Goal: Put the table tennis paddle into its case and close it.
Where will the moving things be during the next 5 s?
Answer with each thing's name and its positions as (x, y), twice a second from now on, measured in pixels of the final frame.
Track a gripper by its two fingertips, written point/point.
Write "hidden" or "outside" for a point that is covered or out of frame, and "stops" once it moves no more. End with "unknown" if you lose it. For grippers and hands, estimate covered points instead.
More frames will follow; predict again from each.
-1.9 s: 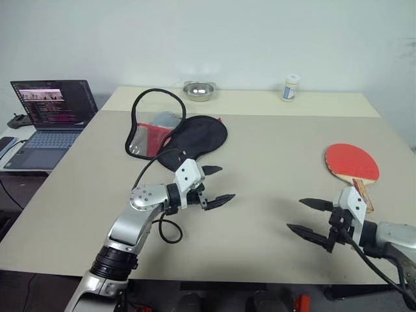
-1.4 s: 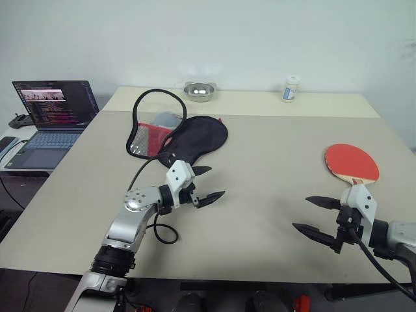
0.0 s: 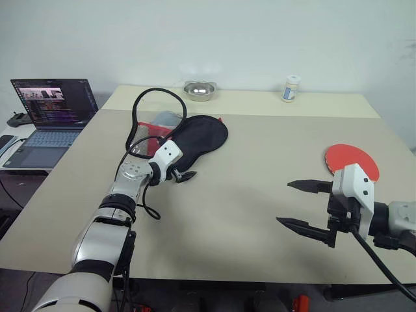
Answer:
red and black paddle case: (176, 133) (173, 134) (176, 135) (218, 147) (237, 155) (237, 156) (237, 157) (237, 157) (236, 157) (247, 164) (250, 166)
blue and white plush zipper charm: (166, 122) (164, 122) (165, 122) (203, 127) (215, 129) (213, 130) (212, 131) (212, 131) (212, 131) (215, 135) (216, 136)
left gripper: (183, 155)/(197, 172) (180, 159)/(188, 170) (183, 163)/(187, 168) (231, 180)/(235, 184) (248, 184)/(252, 190) (234, 173)/(239, 184) (219, 163)/(226, 179) (217, 161)/(224, 178) (218, 160)/(225, 177) (220, 165)/(226, 184) (225, 164)/(231, 184)
right gripper: (287, 184)/(276, 218) (295, 168)/(281, 200) (303, 155)/(287, 185) (314, 172)/(298, 200) (310, 177)/(295, 202) (290, 176)/(275, 195) (269, 174)/(256, 187) (255, 176)/(243, 190) (252, 176)/(247, 183) (281, 179)/(278, 183) (307, 174)/(299, 177)

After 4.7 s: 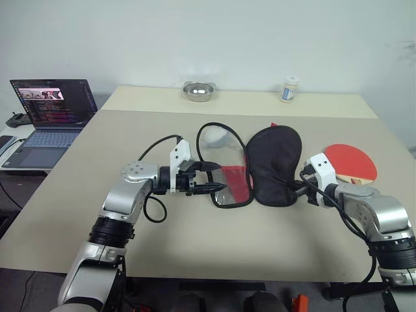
red table tennis paddle: (353, 169) (353, 169) (353, 169) (353, 169) (353, 169) (327, 162) (294, 153) (273, 149) (271, 157) (267, 159) (268, 160)
left gripper: (222, 166)/(228, 186) (227, 163)/(233, 183) (233, 159)/(239, 179) (240, 161)/(244, 182) (248, 157)/(250, 180) (240, 157)/(244, 180) (232, 158)/(236, 180) (226, 159)/(231, 180) (227, 159)/(231, 180) (221, 161)/(227, 181) (199, 167)/(206, 184)
right gripper: (289, 180)/(286, 183) (319, 169)/(308, 172) (349, 158)/(329, 161) (359, 172)/(334, 177) (358, 179)/(337, 184) (334, 176)/(317, 180) (304, 172)/(292, 176) (283, 171)/(274, 174) (279, 173)/(269, 176) (282, 165)/(262, 171) (287, 164)/(267, 185)

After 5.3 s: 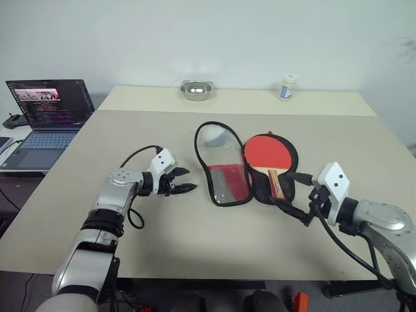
red table tennis paddle: (269, 160) (274, 161) (274, 161) (273, 162) (272, 161) (269, 161) (262, 161) (248, 171) (251, 194) (258, 205) (259, 206)
red and black paddle case: (246, 166) (267, 163) (270, 165) (272, 167) (272, 167) (270, 167) (263, 167) (249, 179) (251, 205) (258, 219) (260, 219)
blue and white plush zipper charm: (214, 136) (219, 136) (219, 136) (219, 135) (217, 135) (215, 135) (212, 135) (211, 136) (214, 152) (214, 160) (214, 162)
left gripper: (190, 171)/(198, 186) (241, 148)/(248, 164) (237, 148)/(244, 165) (233, 148)/(240, 165) (230, 147)/(236, 165) (229, 148)/(236, 165) (223, 156)/(228, 174) (214, 173)/(216, 193) (211, 191)/(210, 213) (214, 195)/(213, 217) (215, 195)/(214, 216)
right gripper: (286, 174)/(269, 198) (317, 170)/(298, 192) (311, 172)/(294, 185) (306, 174)/(290, 178) (298, 177)/(284, 175) (288, 177)/(280, 174) (275, 179)/(271, 175) (258, 192)/(255, 188) (263, 218)/(259, 215) (275, 227)/(271, 226) (283, 205)/(275, 215)

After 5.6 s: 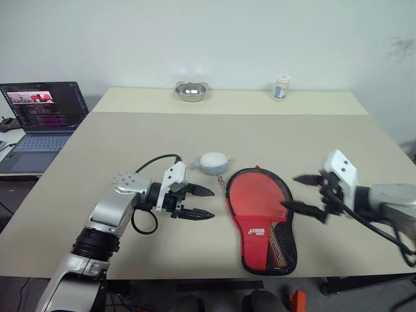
blue and white plush zipper charm: (213, 163) (218, 163) (218, 165) (223, 170) (224, 172) (230, 166) (232, 167) (229, 170) (229, 170) (230, 168) (257, 149)
left gripper: (215, 194)/(215, 216) (211, 156)/(222, 177) (206, 147)/(218, 161) (215, 159)/(225, 174) (218, 162)/(228, 176) (232, 152)/(241, 162) (235, 154)/(245, 164) (228, 161)/(241, 171) (228, 163)/(238, 172) (230, 163)/(235, 169) (259, 145)/(262, 151)
right gripper: (292, 179)/(280, 203) (254, 194)/(237, 214) (253, 194)/(237, 215) (257, 183)/(241, 202) (259, 186)/(243, 204) (260, 191)/(245, 210) stops

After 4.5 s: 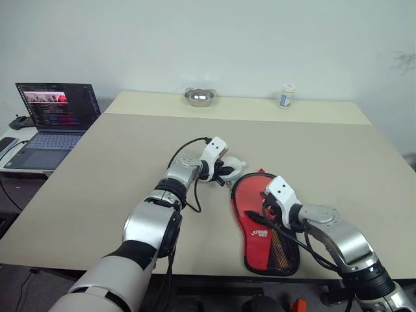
red and black paddle case: (266, 222) (266, 222) (268, 224) (268, 225) stops
blue and white plush zipper charm: (230, 168) (257, 149) (287, 153) (299, 161) (300, 167) (302, 175) (300, 183) (301, 178) (303, 181) (300, 182) (300, 182)
left gripper: (230, 163)/(235, 169) (259, 145)/(262, 151) (292, 150)/(293, 157) (301, 159)/(302, 167) (303, 164)/(303, 173) (302, 166)/(303, 181) (301, 154)/(308, 192) (303, 147)/(313, 181) (269, 152)/(275, 181) (265, 167)/(271, 194) (264, 178)/(269, 205)
right gripper: (261, 192)/(244, 211) (261, 192)/(244, 212) (257, 196)/(241, 216) (254, 198)/(238, 218) (253, 198)/(237, 218) (252, 198)/(237, 218) (252, 198)/(237, 218) (256, 200)/(240, 221) (271, 210)/(256, 236) (293, 205)/(277, 229) (312, 180)/(292, 199)

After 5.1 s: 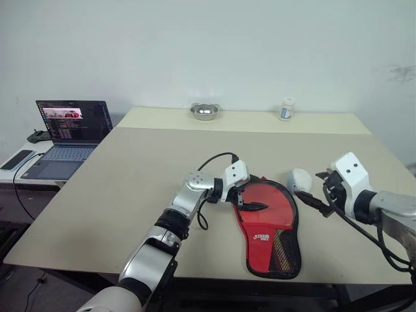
red table tennis paddle: (267, 214) (266, 214) (265, 212) (265, 210) (267, 211) (272, 212) (275, 213) (278, 215) (281, 217) stops
red and black paddle case: (268, 228) (267, 227) (266, 225) (266, 223) (269, 225) (273, 226) (276, 227) (279, 229) (282, 232) stops
blue and white plush zipper charm: (300, 182) (298, 181) (296, 180) (295, 178) (303, 183) (322, 207) (321, 251) (328, 271) (335, 291) (338, 303) hidden
left gripper: (263, 179)/(268, 207) (264, 196)/(270, 220) (269, 199)/(275, 224) (268, 198)/(274, 224) (270, 199)/(277, 225) (274, 200)/(280, 226) (277, 201)/(283, 227) (281, 202)/(287, 229) (285, 204)/(290, 231) stops
right gripper: (315, 174)/(294, 192) (310, 166)/(290, 177) (299, 168)/(286, 177) (292, 172)/(285, 180) (302, 176)/(296, 184) (324, 200)/(318, 211) (328, 244)/(320, 259) (336, 265)/(328, 279) (343, 287)/(335, 300) (344, 295)/(337, 311) (335, 276)/(328, 311)

